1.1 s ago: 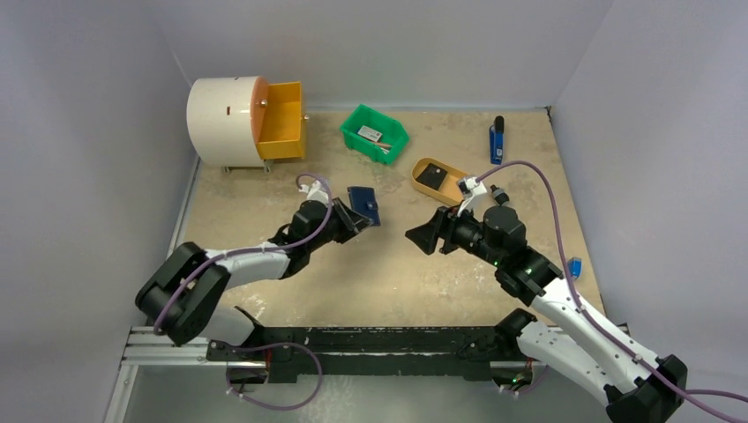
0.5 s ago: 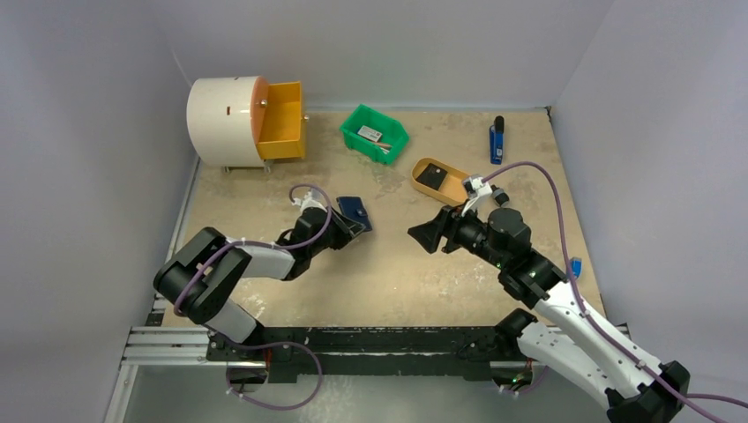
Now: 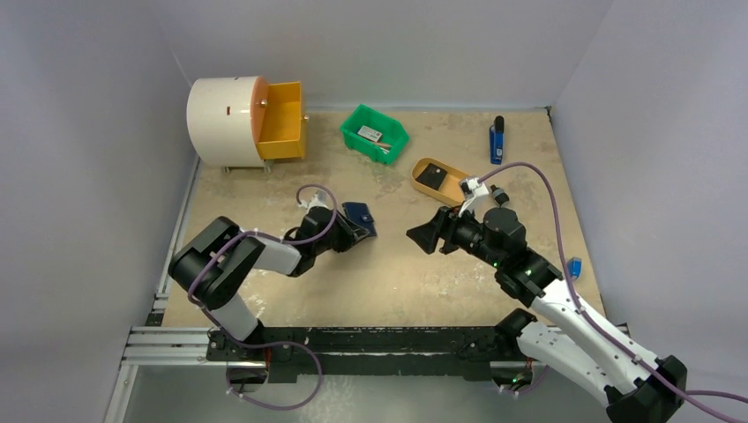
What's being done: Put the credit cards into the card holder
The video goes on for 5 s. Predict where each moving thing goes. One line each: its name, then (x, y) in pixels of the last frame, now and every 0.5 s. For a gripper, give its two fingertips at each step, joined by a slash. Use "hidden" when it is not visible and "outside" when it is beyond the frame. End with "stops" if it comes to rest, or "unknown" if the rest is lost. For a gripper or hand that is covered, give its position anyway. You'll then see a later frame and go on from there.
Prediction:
dark blue card holder: (359, 220) (360, 196) (359, 195) (358, 194) (356, 196) (354, 198) (356, 199) (362, 191) stops
robot's left gripper: (365, 233)/(367, 231) (367, 208)/(369, 205) (366, 207)/(370, 199) (362, 208)/(370, 193) (351, 214)/(364, 200) (334, 223)/(351, 211) (343, 210)/(358, 199) (352, 203)/(367, 193) (357, 201)/(372, 192) (353, 204)/(370, 194) (309, 189)/(331, 180)
robot's right gripper: (408, 231)/(424, 226) (408, 232)/(424, 228) (410, 232)/(425, 227) (410, 233)/(425, 228) (406, 236)/(422, 232) (406, 235)/(422, 232) (407, 235)/(423, 231) (407, 235)/(423, 232) (408, 235)/(423, 232) (410, 237)/(425, 234) (417, 217)/(435, 211)

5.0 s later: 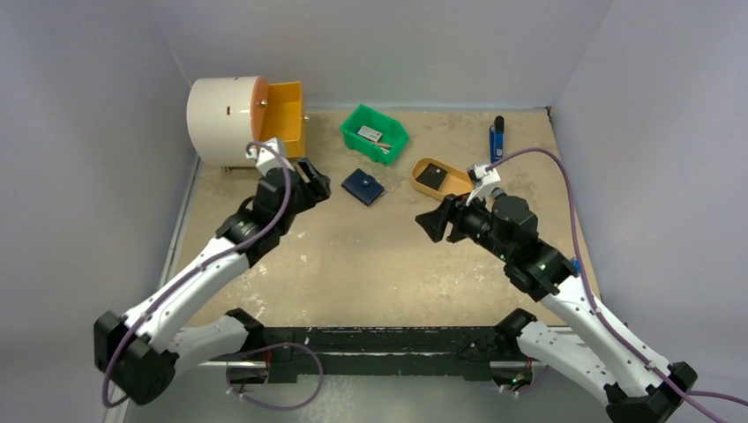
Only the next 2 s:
robot's left gripper: (305, 189)/(327, 179) (271, 209)/(301, 198) (270, 172)/(303, 159) (268, 151)/(304, 141) (258, 157)/(294, 146)
robot's right gripper: (417, 216)/(436, 210) (433, 185)/(467, 187) (457, 121)/(498, 126) (450, 130)/(495, 131) (482, 167)/(519, 167)

